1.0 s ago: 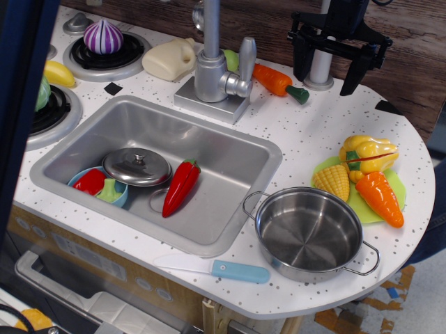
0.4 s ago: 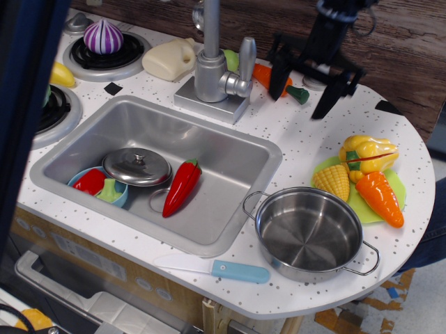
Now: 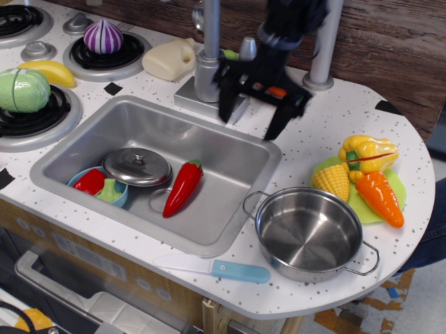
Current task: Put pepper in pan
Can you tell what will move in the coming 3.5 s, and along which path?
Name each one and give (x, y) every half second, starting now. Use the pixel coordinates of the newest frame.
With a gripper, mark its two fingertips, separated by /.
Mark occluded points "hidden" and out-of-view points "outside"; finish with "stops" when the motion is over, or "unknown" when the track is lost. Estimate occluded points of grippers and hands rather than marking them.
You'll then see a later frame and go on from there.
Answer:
red chili pepper: (183, 187) (183, 187) (183, 189) (180, 191) (164, 183) (199, 156) (264, 186) (306, 218)
black robot gripper: (224, 121)/(269, 139) (179, 158)/(221, 172) (157, 184)/(195, 194) (166, 190)/(200, 197) (155, 181)/(184, 191) (185, 160)/(219, 168) (246, 193)/(285, 196) (277, 212)/(330, 213)

